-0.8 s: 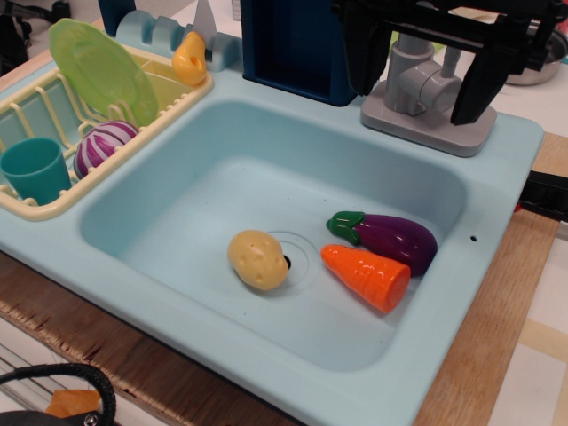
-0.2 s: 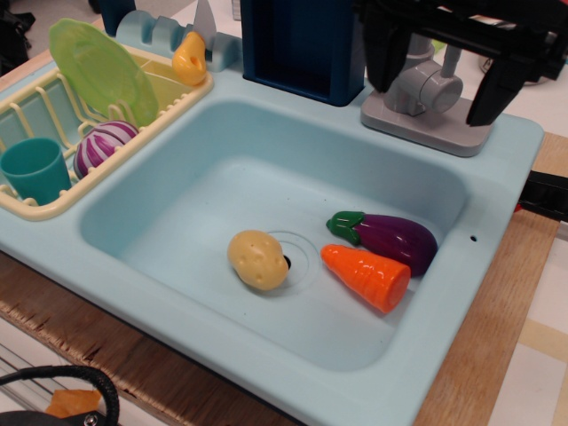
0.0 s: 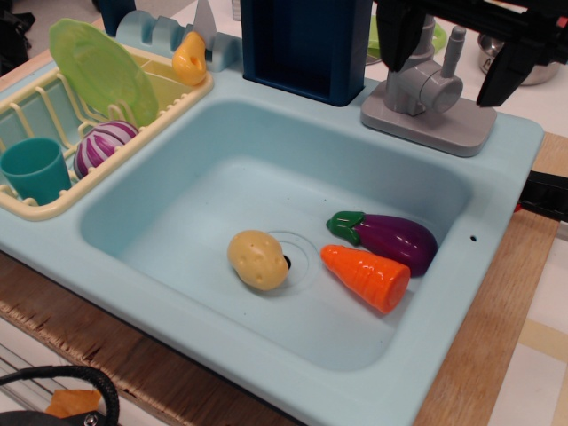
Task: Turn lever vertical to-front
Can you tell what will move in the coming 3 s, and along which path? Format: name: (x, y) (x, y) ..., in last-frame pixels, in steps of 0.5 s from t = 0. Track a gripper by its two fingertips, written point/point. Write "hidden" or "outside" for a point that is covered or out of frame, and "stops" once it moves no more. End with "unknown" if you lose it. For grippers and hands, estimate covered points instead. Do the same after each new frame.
gray faucet lever: (444, 80) (444, 80) (444, 80) (444, 80) (444, 80) (438, 86) (430, 94)
black robot gripper: (393, 71)/(486, 106) (417, 58)/(503, 95) (434, 43)/(511, 79) (436, 51)/(486, 74) (438, 59)/(461, 68) (414, 76)/(439, 86) (390, 100)/(415, 109)

